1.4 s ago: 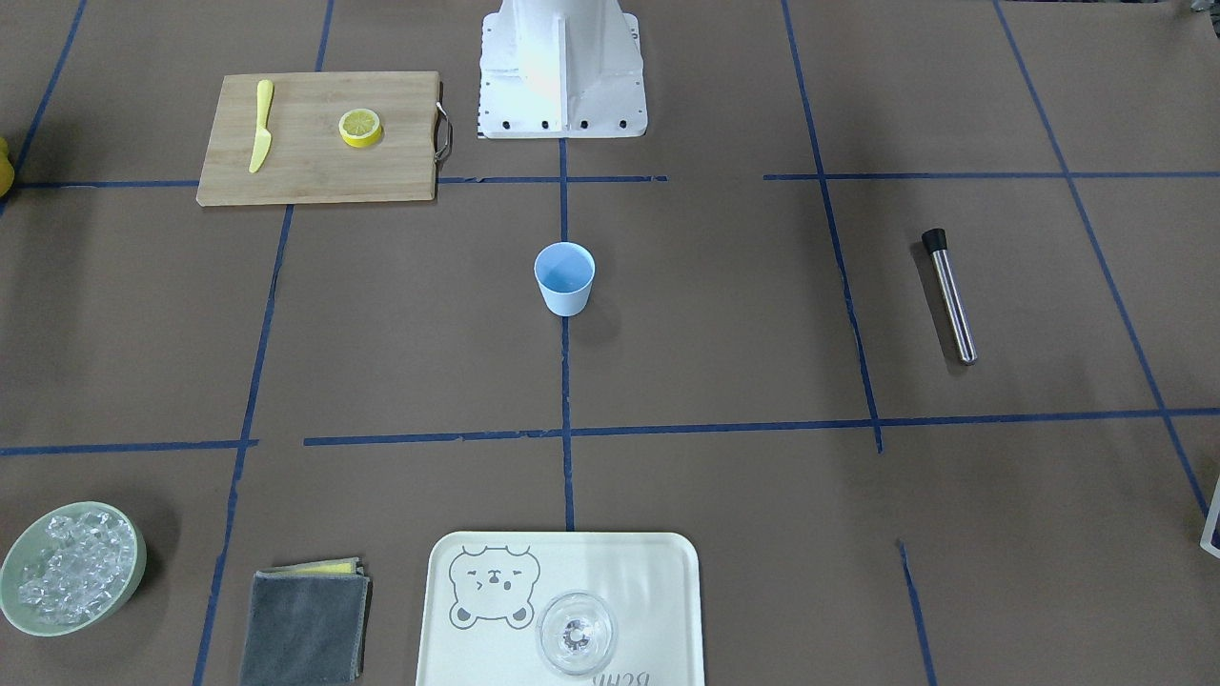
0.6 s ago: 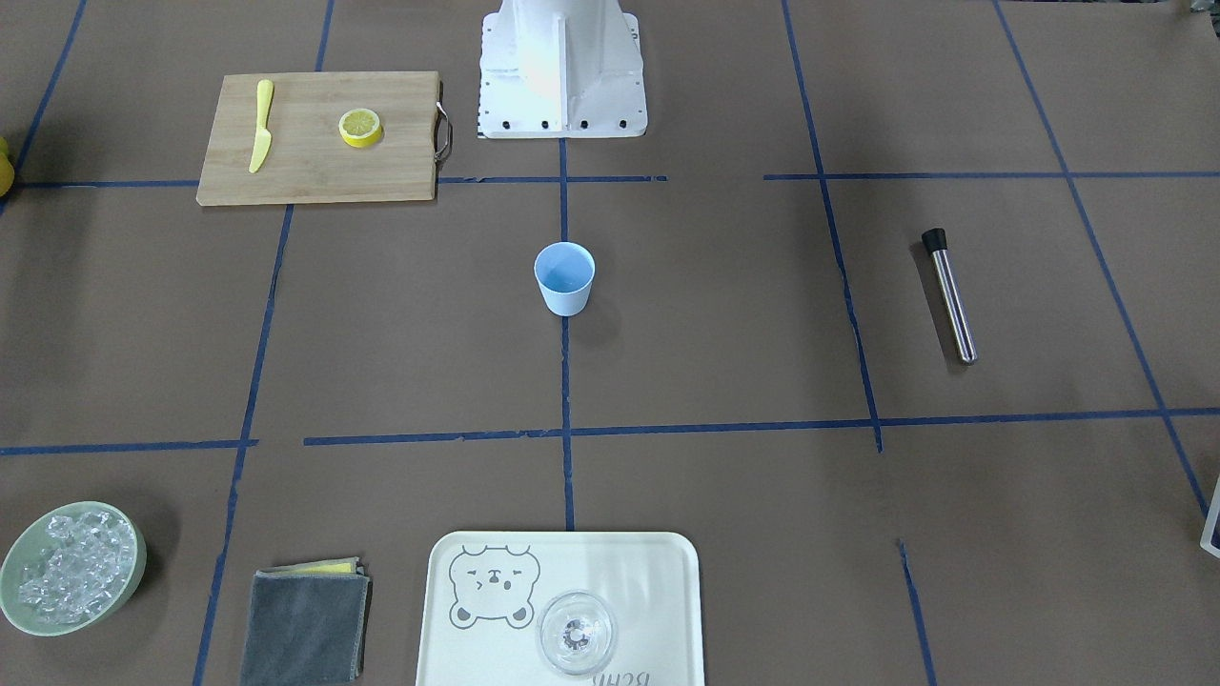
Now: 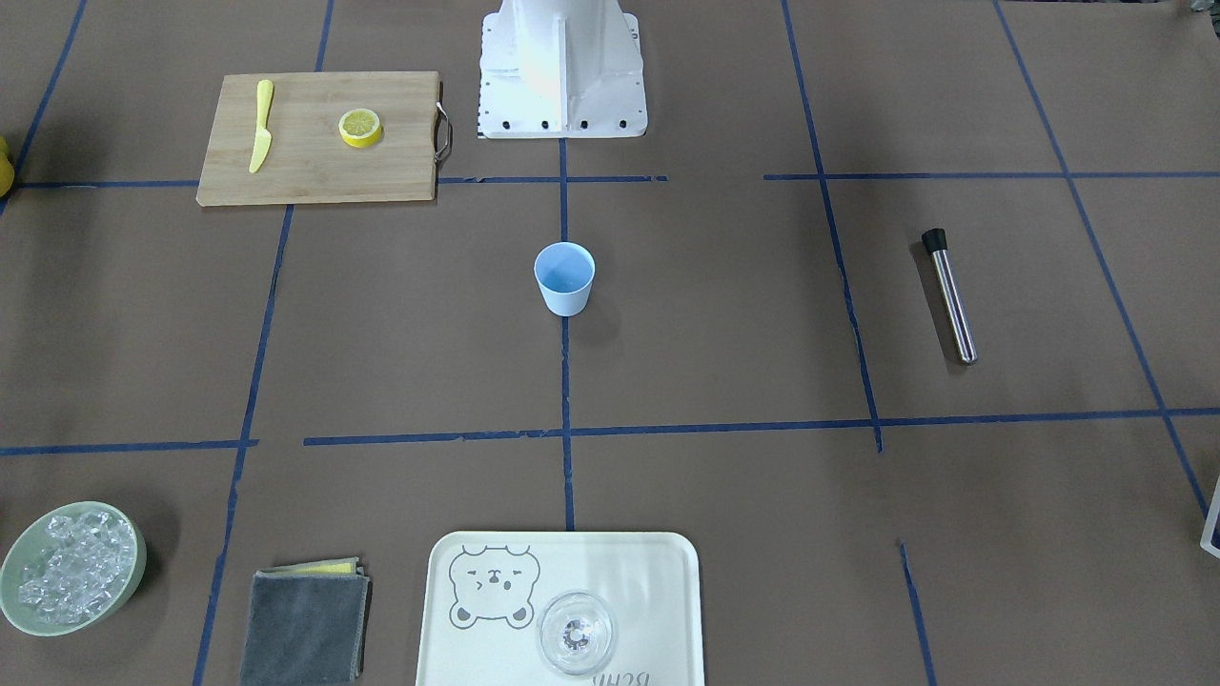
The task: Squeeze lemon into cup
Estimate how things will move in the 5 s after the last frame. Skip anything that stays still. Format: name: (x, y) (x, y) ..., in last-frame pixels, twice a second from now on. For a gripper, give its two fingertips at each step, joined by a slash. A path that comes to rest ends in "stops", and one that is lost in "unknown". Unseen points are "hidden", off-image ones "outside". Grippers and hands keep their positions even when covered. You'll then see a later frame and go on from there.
robot's right gripper: outside (87, 240)/(18, 248) (276, 177)/(215, 183) (373, 118)/(316, 123) (373, 116)/(316, 116) (376, 119)/(320, 118) (383, 125)/(327, 123) (382, 129)/(328, 127) (378, 131)/(339, 130) (370, 132)/(347, 132) (365, 131)/(345, 130)

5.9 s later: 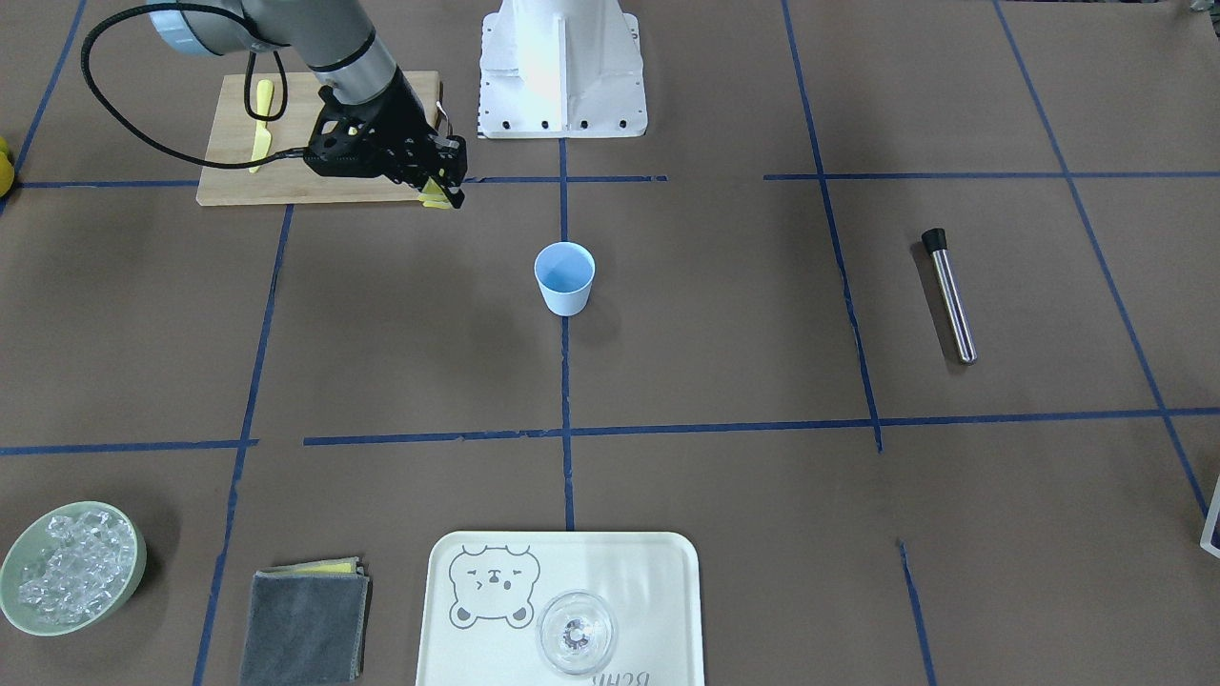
yellow lemon slice: (437, 194) (493, 228) (547, 260) (553, 269) (559, 278) (564, 288) stops
robot's left gripper: outside outside outside outside outside outside/(1175, 181) (1141, 265)/(1079, 251) (1047, 310)/(987, 302) (1002, 329)/(943, 323) (976, 329)/(928, 324) (952, 327)/(934, 325)
robot's right gripper: (456, 204)/(435, 203) (539, 256)/(514, 254) (569, 269)/(541, 266) (586, 254)/(542, 250) (583, 264)/(537, 259) (529, 252)/(468, 246) (349, 263)/(283, 262) (245, 268)/(174, 271) stops

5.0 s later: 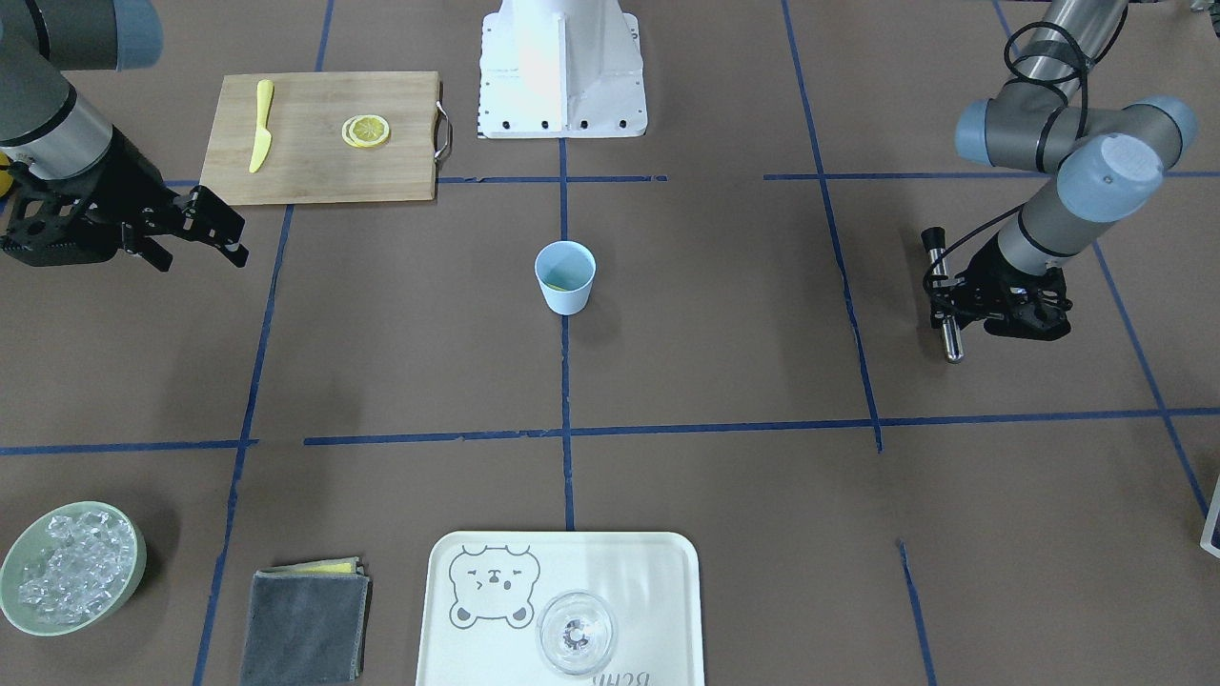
steel muddler with black tip: (944, 293) (848, 277) (752, 261) (658, 243) (581, 225) (574, 224) (567, 223) (568, 231) (570, 241) (570, 252) (566, 256)
robot's left gripper: (952, 327)/(934, 325) (929, 316)/(909, 312) (801, 288)/(781, 275) (646, 268)/(624, 252) (574, 246)/(552, 228) (540, 233)/(517, 217) (566, 224)/(543, 211) (577, 225)/(554, 212) (577, 243)/(554, 230) (573, 254)/(552, 243) (566, 265)/(545, 254)
robot's right gripper: (242, 262)/(172, 266) (242, 258)/(172, 262) (232, 251)/(162, 254) (201, 253)/(131, 253) (148, 251)/(79, 249) (132, 250)/(63, 246) stops

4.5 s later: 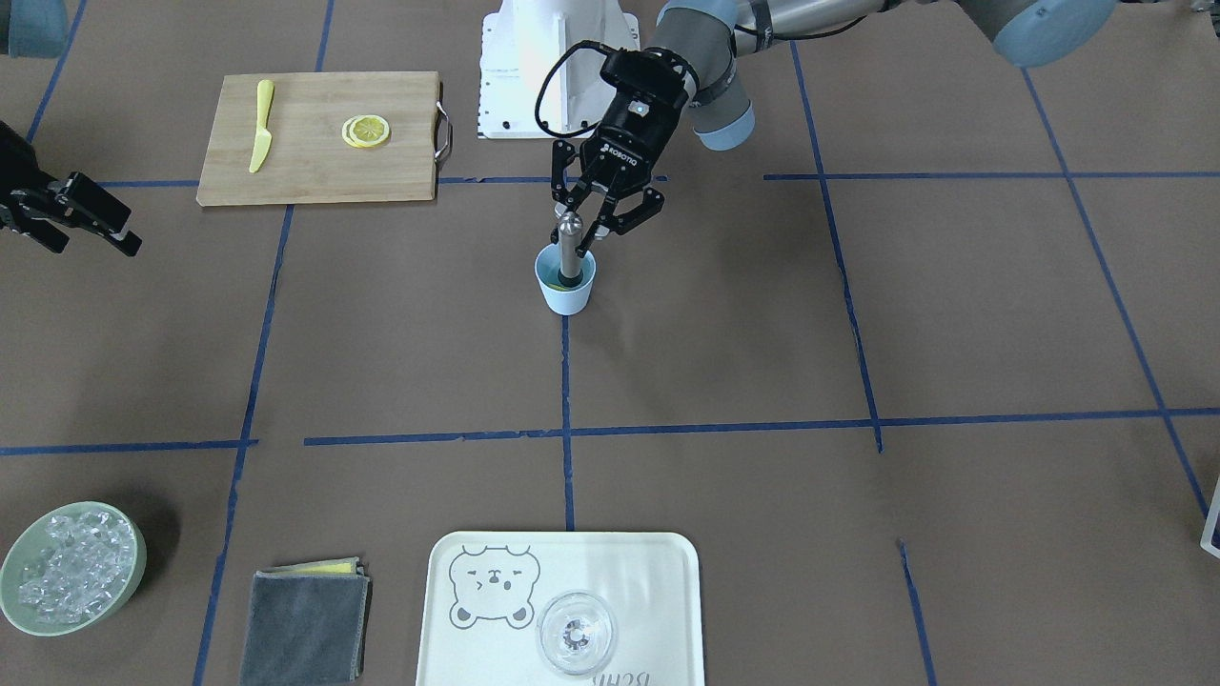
steel muddler with black tip: (570, 252) (567, 256) (563, 260) (577, 263) (595, 265) (614, 268) (722, 298) (873, 311) (961, 305) (976, 299) (981, 295)
robot's left gripper: (574, 254)/(553, 242) (566, 264)/(545, 253) (565, 265)/(544, 254) (551, 236)/(530, 224) (539, 170)/(516, 157) (584, 237)/(560, 228) (702, 329)/(678, 315) (899, 349)/(877, 339) (981, 322)/(960, 320) (999, 325)/(979, 325) (998, 329)/(978, 330)

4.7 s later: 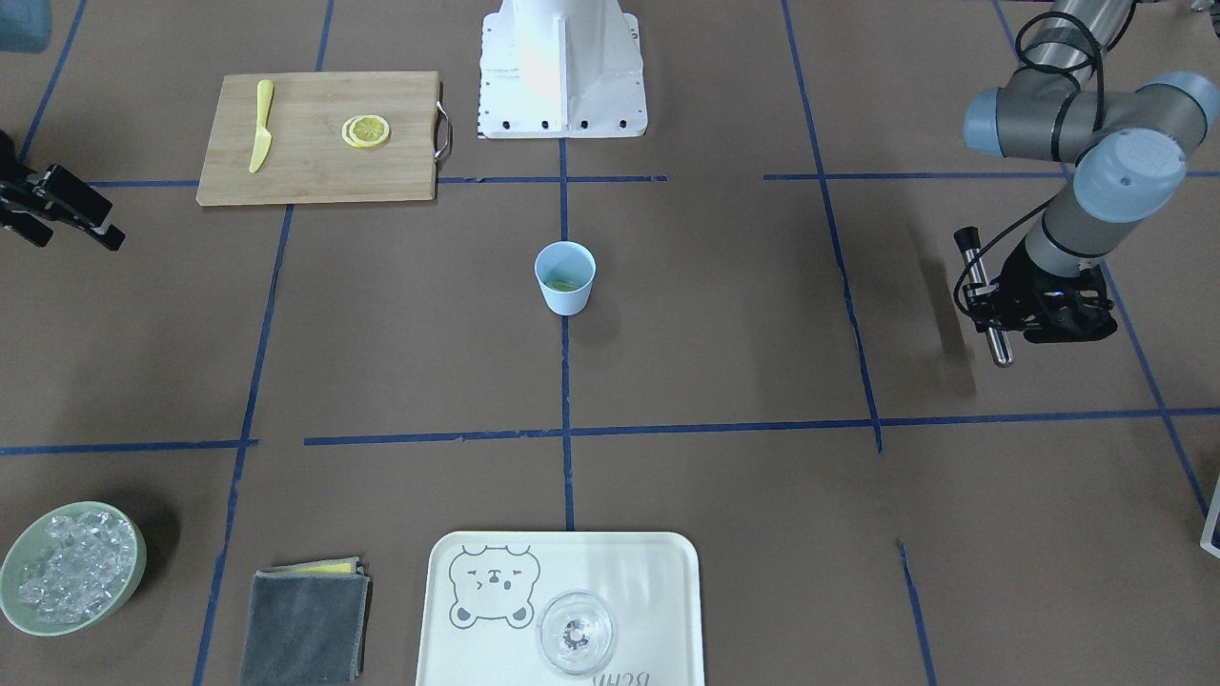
robot's left gripper: (999, 328)/(979, 329) (997, 329)/(977, 330) (993, 330)/(974, 330) (982, 326)/(962, 326) (981, 326)/(961, 326) (990, 324)/(952, 325) (991, 319)/(946, 316) (1200, 304)/(1119, 284) outside/(1212, 259) outside/(1209, 234) outside
robot's right gripper: (118, 244)/(50, 241) (118, 244)/(51, 241) (118, 245)/(51, 241) (118, 246)/(50, 242) (118, 246)/(50, 242) (118, 245)/(51, 241) (78, 254)/(8, 251) outside outside outside outside

